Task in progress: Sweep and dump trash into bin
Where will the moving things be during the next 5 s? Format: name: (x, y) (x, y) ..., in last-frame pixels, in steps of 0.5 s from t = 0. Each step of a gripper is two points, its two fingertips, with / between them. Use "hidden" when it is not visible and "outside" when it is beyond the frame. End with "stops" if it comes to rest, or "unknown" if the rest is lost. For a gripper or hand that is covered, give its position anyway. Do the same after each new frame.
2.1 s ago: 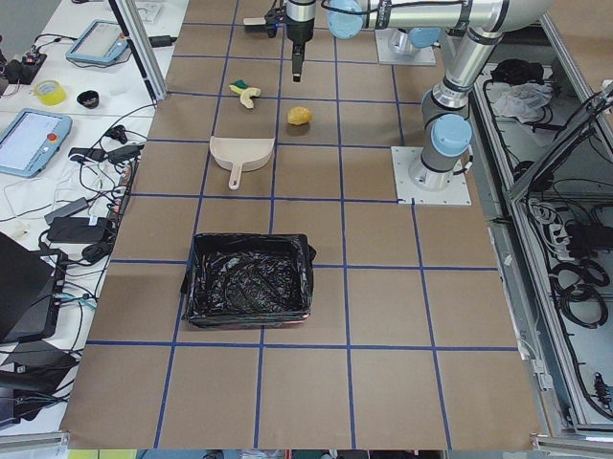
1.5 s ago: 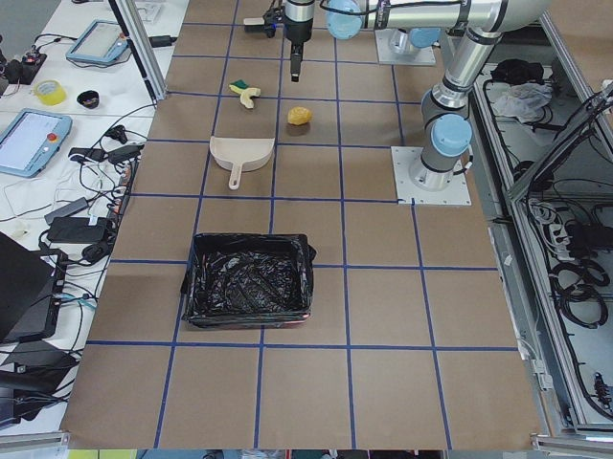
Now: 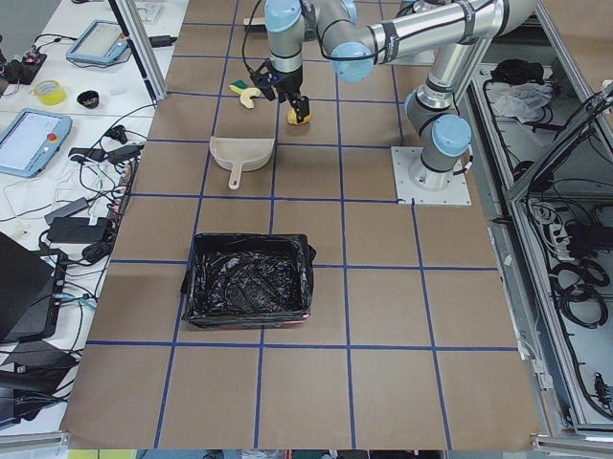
beige dustpan: (241, 157) (241, 157) (241, 157) (241, 157) (241, 157) (241, 157) (241, 157) (241, 157) (241, 155) (236, 148) (232, 140)
robot's left gripper: (299, 122)/(283, 104) (293, 139)/(270, 126) (276, 148)/(249, 145) (253, 156)/(225, 158) (236, 167)/(211, 170) (236, 175)/(212, 177) (250, 176)/(226, 178) (248, 181)/(227, 182) (239, 183)/(229, 184) (237, 179)/(228, 179) (230, 166)/(220, 167)
robot's right gripper: outside outside outside outside outside (290, 10)/outside (292, 16)/(287, 4) (292, 20)/(289, 10) stops

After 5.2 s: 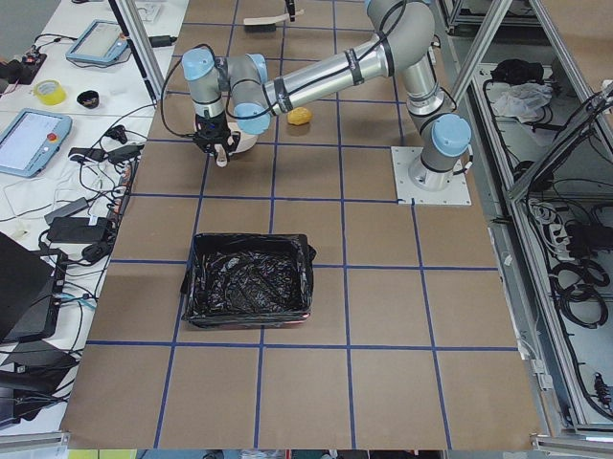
beige dustpan: (231, 138) (236, 133) (240, 128) (242, 125) (245, 121) (245, 118) (244, 115) (243, 112) (243, 108) (243, 105) (245, 103)
beige hand brush with black bristles: (268, 21) (268, 20) (266, 22) (261, 27) (256, 32) hidden hidden hidden hidden hidden hidden
robot's left gripper: (228, 161)/(218, 161) (233, 151)/(224, 151) (240, 144)/(230, 145) (245, 141)/(236, 141) (245, 138)/(236, 139) (243, 136)/(234, 137) (243, 132)/(234, 133) (242, 131)/(233, 132) (240, 131)/(231, 131) (242, 127)/(234, 126) (240, 125)/(232, 124)
robot's right gripper: (292, 23)/(290, 15) (292, 24)/(291, 17) (291, 20)/(291, 17) (284, 24)/(284, 21) (280, 35)/(280, 32) (279, 56)/(280, 53) (276, 77)/(277, 73) (284, 94)/(285, 90) (287, 98)/(288, 95) (291, 89)/(292, 85) (295, 74)/(297, 70)

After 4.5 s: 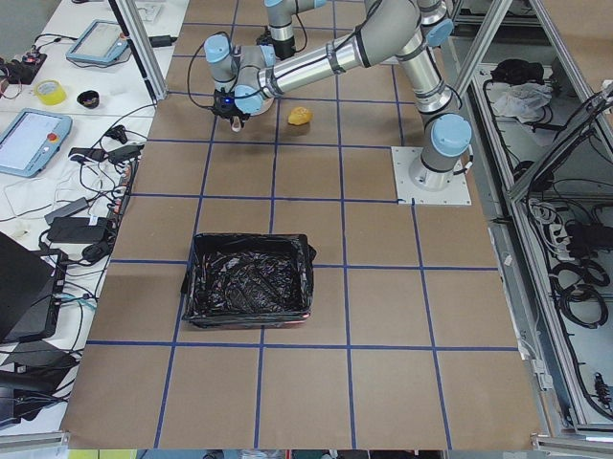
beige dustpan: (243, 105) (244, 103) (246, 101) (255, 105) (272, 118) (284, 131) (288, 144) (288, 141) (288, 136) (288, 130) (285, 122)
pale curved peel piece: hidden hidden hidden hidden (282, 119) (285, 125) (289, 137) hidden hidden hidden hidden
robot's left gripper: (242, 127)/(234, 126) (240, 125)/(232, 124) (240, 124)/(231, 124) (243, 125)/(234, 125) (260, 138)/(250, 138) (278, 155)/(269, 156) (285, 168)/(276, 169) (289, 170)/(280, 170) (289, 158)/(280, 159) (291, 154)/(282, 154) (287, 148)/(278, 147)
robot's right gripper: (290, 90)/(291, 86) (295, 75)/(296, 71) (298, 69)/(300, 64) (309, 66)/(310, 62) (329, 72)/(330, 67) (342, 83)/(342, 79) (346, 90)/(346, 86) (347, 97)/(348, 93) (343, 107)/(344, 103) (337, 117)/(338, 113) (340, 104)/(341, 99)

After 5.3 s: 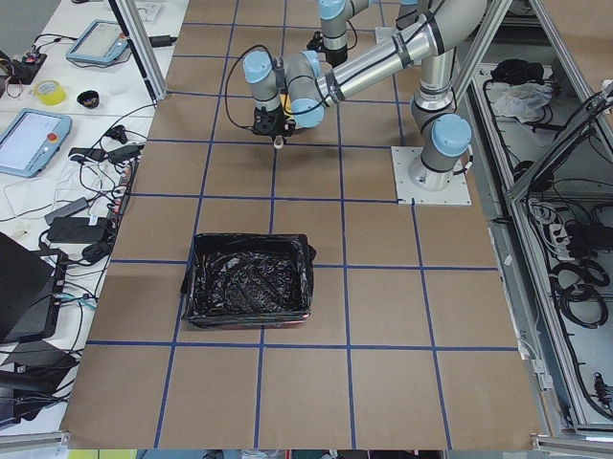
beige dustpan: (284, 117) (276, 112) (265, 113) (257, 132) (250, 157) (242, 203) (241, 244) (241, 274) (240, 297) (227, 306) (224, 296)
beige hand brush with black bristles: hidden (295, 54) (272, 29) (261, 16) (257, 10) (259, 14) (260, 19) stops
yellow-green sponge: (283, 103) (276, 100) (267, 104) (257, 123) (248, 149) (241, 195) hidden hidden (247, 287) (234, 288) (230, 289)
pale curved peel piece: hidden hidden (266, 111) (260, 129) (251, 155) (243, 202) (243, 244) (246, 277) (251, 303) (240, 303) (237, 296)
orange-yellow potato-like lump: (289, 101) (280, 95) (270, 97) (261, 115) (253, 140) (248, 187) (253, 231) (259, 258) (265, 274) (271, 263) (272, 259)
robot's left gripper: (285, 143)/(276, 143) (280, 139)/(271, 139) (268, 142)/(258, 142) (261, 162)/(250, 162) (253, 194)/(241, 195) (246, 243)/(234, 244) (245, 290)/(231, 290) (245, 333)/(231, 333) (232, 354)/(216, 353) (203, 353)/(187, 350) (184, 330)/(167, 326)
robot's right gripper: (339, 92)/(340, 87) (324, 64)/(325, 60) (297, 32)/(297, 28) (289, 11)/(288, 7) (285, 9)/(284, 6) (283, 15)/(283, 12) (284, 22)/(284, 19) stops

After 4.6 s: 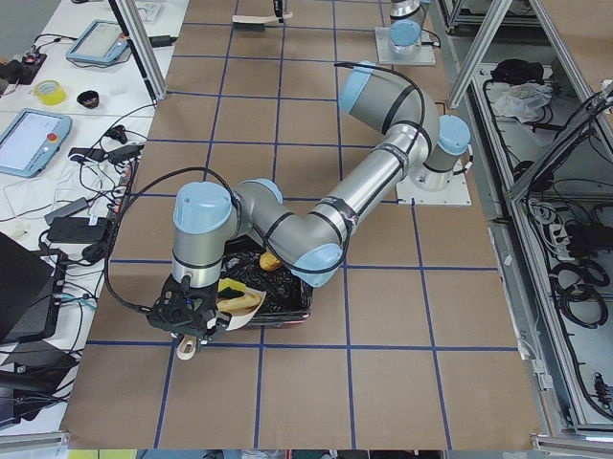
beige dustpan: (224, 307) (223, 293) (223, 278) (222, 264) (227, 212) (230, 175) (233, 161) (235, 156) stops
pale curved peel piece: (238, 302) (237, 295) (236, 287) (236, 280) stops
robot's left gripper: (198, 350)/(182, 347) (181, 325)/(164, 321) (181, 315)/(165, 310) (193, 286)/(177, 283) (199, 232)/(184, 229) (212, 197)/(200, 196) (223, 192)/(213, 193) (224, 181)/(214, 183) (227, 177)/(218, 178) (231, 177)/(222, 178) (232, 181)/(223, 181)
robot's right gripper: (281, 25)/(281, 21) (280, 25)/(281, 20) (278, 24)/(279, 13) (277, 15)/(278, 3) outside outside outside outside stops

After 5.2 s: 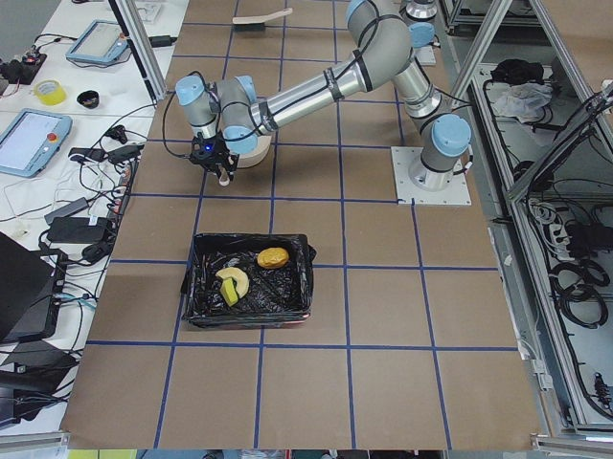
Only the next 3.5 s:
robot's left gripper: (231, 180)/(222, 180) (233, 179)/(223, 180) (236, 175)/(218, 176) (233, 162)/(205, 161) (225, 139)/(198, 128) (220, 113)/(204, 94) (246, 82)/(241, 64) (283, 72)/(281, 57)

